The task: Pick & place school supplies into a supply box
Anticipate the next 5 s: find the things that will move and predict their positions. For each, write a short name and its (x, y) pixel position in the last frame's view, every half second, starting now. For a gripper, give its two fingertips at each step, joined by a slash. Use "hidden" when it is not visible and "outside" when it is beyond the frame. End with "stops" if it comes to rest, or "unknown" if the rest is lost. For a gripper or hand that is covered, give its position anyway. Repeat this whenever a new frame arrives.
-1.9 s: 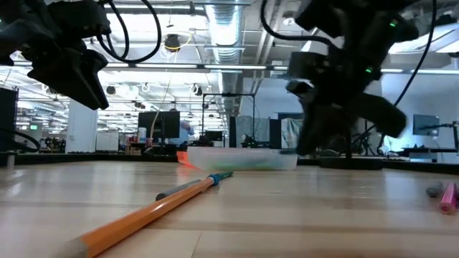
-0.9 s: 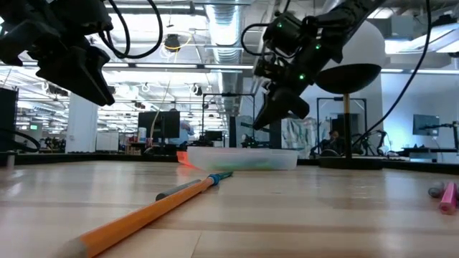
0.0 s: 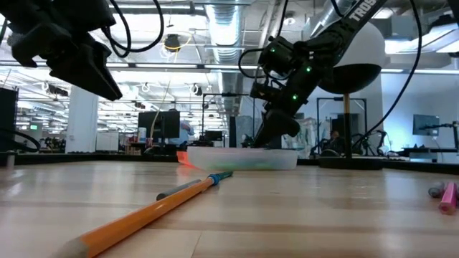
green crayon: (223, 176) (223, 176) (223, 176) (223, 176) (223, 176) (223, 176) (223, 176) (225, 175) (230, 176) (234, 176) (234, 176)
robot's left gripper: (121, 97)/(116, 98) (151, 82)/(149, 82) (180, 120)/(181, 119) (197, 152)/(198, 149) (202, 145)/(201, 138) (213, 127)/(215, 122) (225, 161)/(230, 162) (229, 181)/(237, 184) (215, 194)/(215, 201) (210, 202)/(209, 203) (208, 203)/(208, 204)
robot's right gripper: (255, 145)/(254, 143) (251, 128)/(251, 125) (265, 84)/(263, 83) (276, 73)/(273, 71) (283, 65)/(279, 64) (287, 56)/(283, 55) (295, 52)/(290, 51) (298, 50)/(292, 49) (303, 56)/(298, 55) (308, 67)/(303, 66) (315, 82)/(309, 81)

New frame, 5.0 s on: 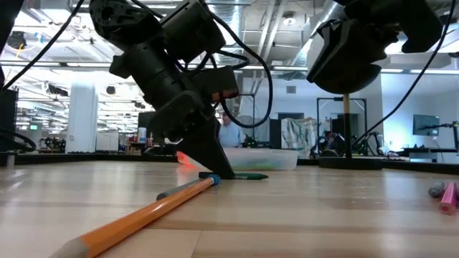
green crayon: (234, 176) (176, 175) (176, 175) (176, 174) (182, 164) (209, 130) (221, 131) (223, 135) (223, 135) hidden hidden
robot's left gripper: (208, 203)/(208, 204) (152, 194)/(150, 194) (154, 194)/(152, 194) (162, 192)/(162, 192) (181, 164)/(181, 164) (209, 129)/(209, 129) (221, 133)/(221, 133) (220, 136)/(220, 137) stops
robot's right gripper: (315, 82)/(309, 81) (316, 84)/(309, 82) (316, 84)/(309, 81) (315, 83)/(310, 82) (316, 84)/(311, 83) (317, 85)/(312, 83) (317, 85)/(312, 84) (319, 87)/(313, 85) (319, 86)/(313, 85) (387, 81)/(369, 86) (434, 167)/(410, 163)

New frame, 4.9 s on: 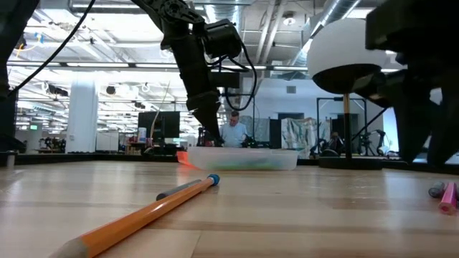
gray crayon: (443, 191) (443, 191) (423, 188) (418, 186) (377, 169) (325, 149) (276, 129) (250, 121) (250, 125) hidden hidden
orange pencil with blue eraser: (138, 219) (138, 219) (138, 219) (138, 219) (138, 219) (138, 219) (138, 219) (138, 219) (138, 219) (138, 219) (153, 218)
robot's left gripper: (218, 137)/(218, 138) (217, 137)/(217, 139) (216, 138)/(216, 139) (192, 144)/(191, 145) (187, 143)/(187, 144) (176, 107)/(175, 108) (122, 113)/(121, 115) (119, 117)/(117, 118) (138, 96)/(137, 97) (147, 100)/(140, 101) (193, 140)/(182, 143)
robot's right gripper: (432, 162)/(407, 160) (437, 171)/(414, 167) (444, 201)/(421, 193) (420, 198)/(413, 196) (386, 192)/(386, 192) (335, 164)/(335, 164) (273, 128)/(273, 128) (245, 120)/(245, 120) (251, 126)/(249, 122) (268, 132)/(262, 129) (309, 137)/(305, 133)

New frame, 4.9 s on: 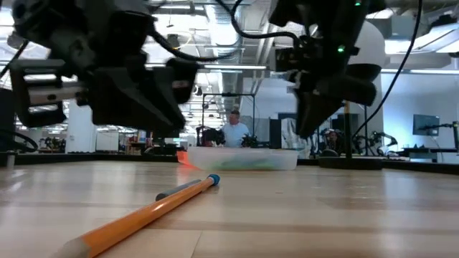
gray crayon: (179, 191) (179, 189) (179, 188) (183, 186) (186, 184) (185, 172) (184, 154) (191, 138) (213, 135) (214, 135) hidden
orange pencil with blue eraser: (138, 219) (215, 217) (292, 215) (329, 213) (333, 213) stops
robot's left gripper: (184, 124)/(174, 127) (208, 161)/(195, 165) (192, 181)/(179, 184) (177, 201)/(165, 203) (164, 207)/(163, 207) (147, 198)/(146, 198) (153, 156)/(153, 156) (193, 137)/(193, 137) (209, 137)/(209, 137) (212, 137)/(212, 138) (217, 133)/(216, 138)
robot's right gripper: (301, 137)/(297, 134) (326, 131)/(321, 126) (352, 122)/(348, 117) (367, 120)/(363, 114) (373, 118)/(369, 113) (374, 118)/(369, 113) (372, 118)/(367, 113) (368, 116)/(363, 111) (366, 116)/(362, 111) (365, 116)/(361, 111) (364, 120)/(360, 115)

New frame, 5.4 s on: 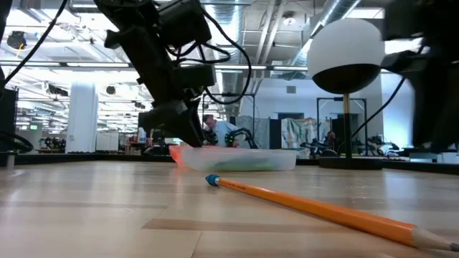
pink pencil: hidden hidden hidden hidden (407, 188) (376, 183) (353, 181) (333, 179) (294, 154) (249, 123) (233, 115)
clear plastic supply box with orange latch: (234, 158) (231, 158) (229, 158) (229, 158) (223, 146) (221, 156) stops
robot's left gripper: (202, 142)/(199, 148) (202, 141)/(199, 147) (198, 142)/(195, 149) (198, 143)/(195, 149) (188, 147)/(185, 153) (183, 137)/(179, 145) (191, 84)/(190, 88) (153, 78)/(152, 83) (129, 73)/(130, 79) (116, 91)/(116, 98) (114, 91)/(114, 98)
robot's right gripper: (429, 151)/(415, 146) outside outside outside (438, 196)/(427, 194) (370, 186)/(368, 186) (363, 186)/(361, 186) (349, 183)/(349, 183) (310, 158)/(310, 158) (253, 119)/(253, 119) (237, 119)/(237, 119)

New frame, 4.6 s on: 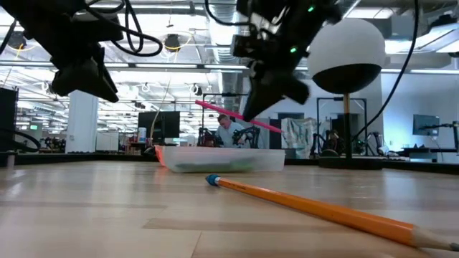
pink pencil: (240, 117) (231, 115) (226, 113) hidden hidden hidden hidden hidden hidden hidden hidden
orange pencil with blue eraser: (333, 213) (333, 213) (333, 213) (333, 213) (333, 213) (333, 213) (333, 203) (333, 193) (333, 191) (321, 187) (283, 180)
robot's left gripper: (115, 93)/(115, 100) (115, 91)/(115, 98) (117, 90)/(117, 97) (129, 89)/(126, 96) (154, 60)/(136, 63) (190, 93)/(170, 100) (247, 157)/(227, 163) (250, 193)/(233, 196) (244, 206)/(239, 209) (236, 205)/(235, 206) (224, 169)/(224, 170)
robot's right gripper: (247, 119)/(247, 119) (237, 119)/(237, 119) (232, 119)/(232, 117) (254, 105)/(253, 104) (304, 71)/(298, 73) (362, 105)/(354, 105) (391, 100)/(380, 99) (408, 92)/(396, 91) (404, 91)/(393, 90) (405, 91)/(394, 90) (410, 91)/(398, 90)

